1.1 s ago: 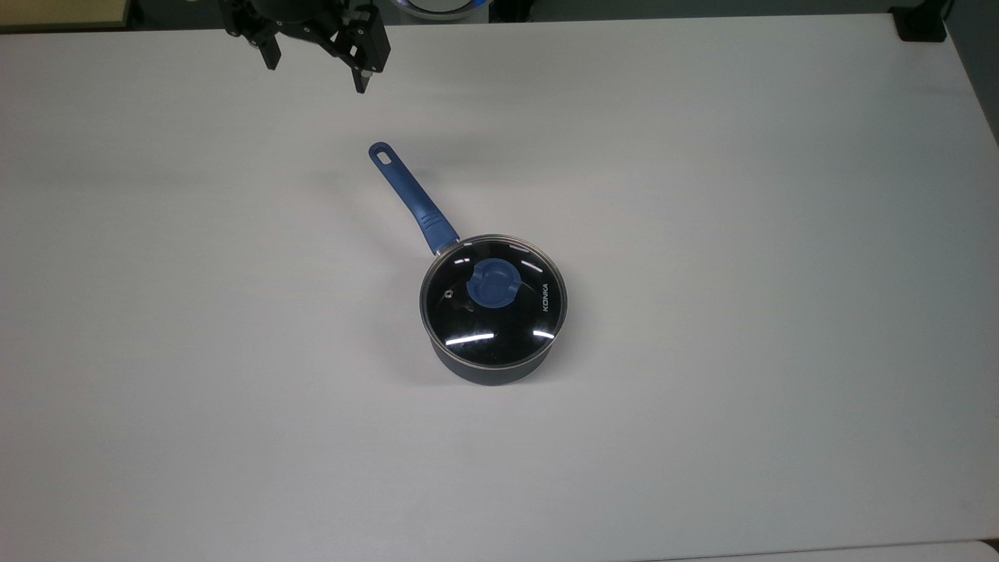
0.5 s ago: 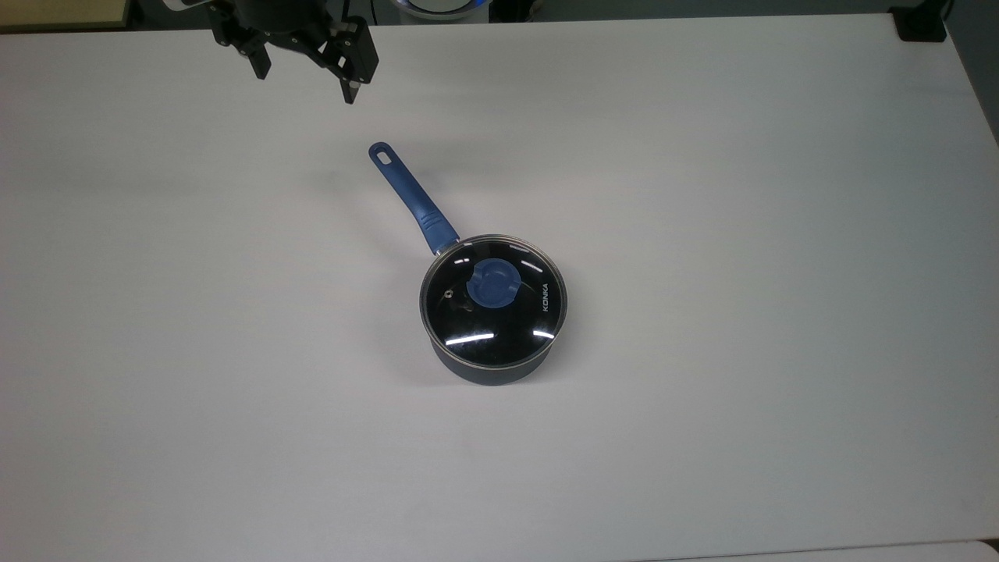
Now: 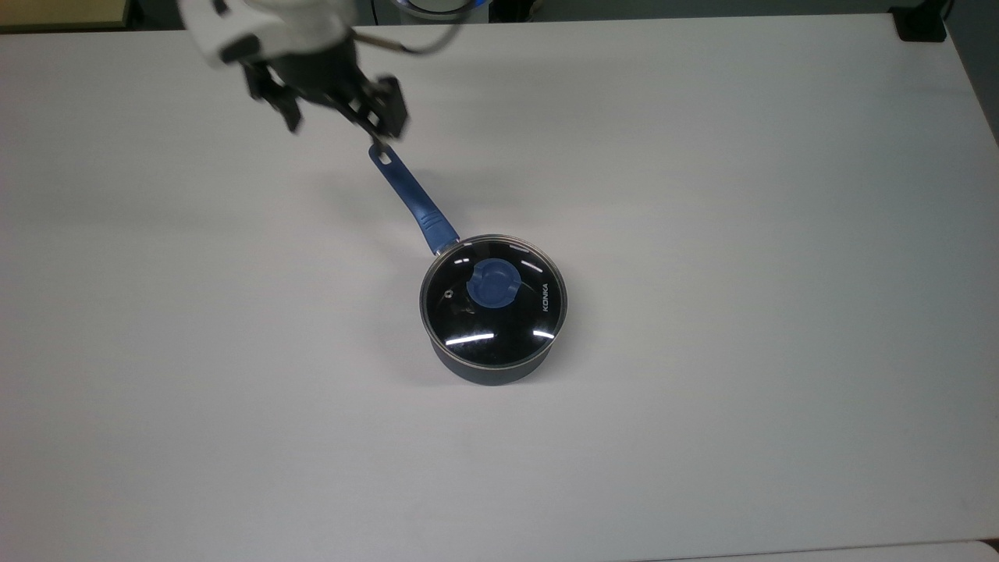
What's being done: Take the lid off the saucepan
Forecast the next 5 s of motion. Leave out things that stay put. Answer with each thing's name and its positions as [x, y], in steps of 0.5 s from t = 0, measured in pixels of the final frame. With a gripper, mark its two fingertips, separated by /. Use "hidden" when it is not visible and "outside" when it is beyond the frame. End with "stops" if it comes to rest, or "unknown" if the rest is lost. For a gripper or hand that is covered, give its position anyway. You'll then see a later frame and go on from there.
glass lid with blue knob: [493, 301] [493, 301] [493, 301] [493, 301] [494, 302] [478, 290] [491, 250] [538, 194] [599, 186] [623, 210] [633, 217]
black robot gripper: [294, 130]/[379, 153] [396, 208]/[480, 234] [436, 255]/[520, 283] [452, 277]/[537, 300] [464, 284]/[528, 302] [448, 270]/[502, 286] [461, 232]/[517, 246] [510, 183]/[568, 191] [575, 177]/[628, 182] [603, 201]/[652, 207] [613, 207]/[662, 215]

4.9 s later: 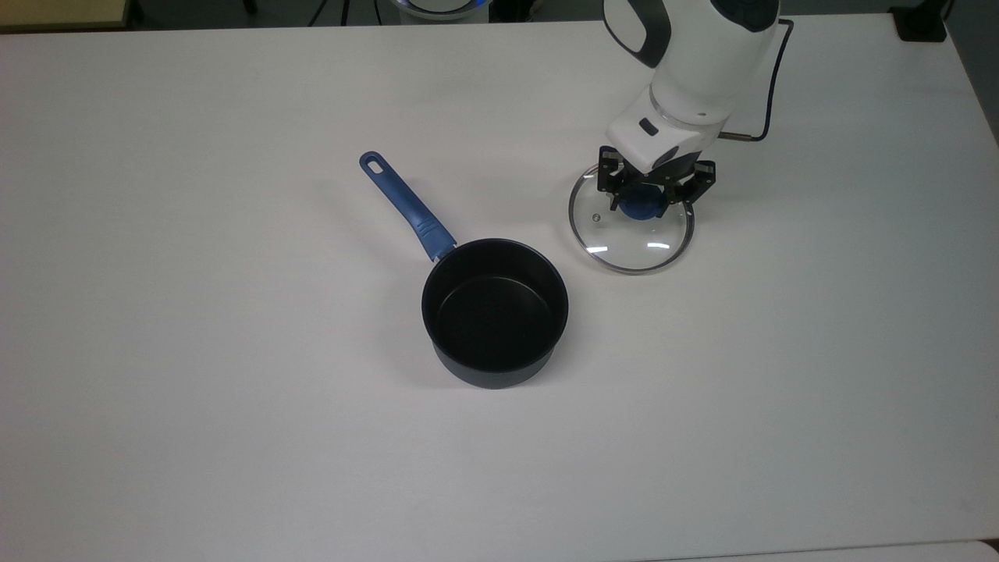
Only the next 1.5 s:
black robot gripper: [613, 208]/[660, 215] [610, 206]/[669, 215] [589, 190]/[664, 201] [448, 97]/[538, 108]

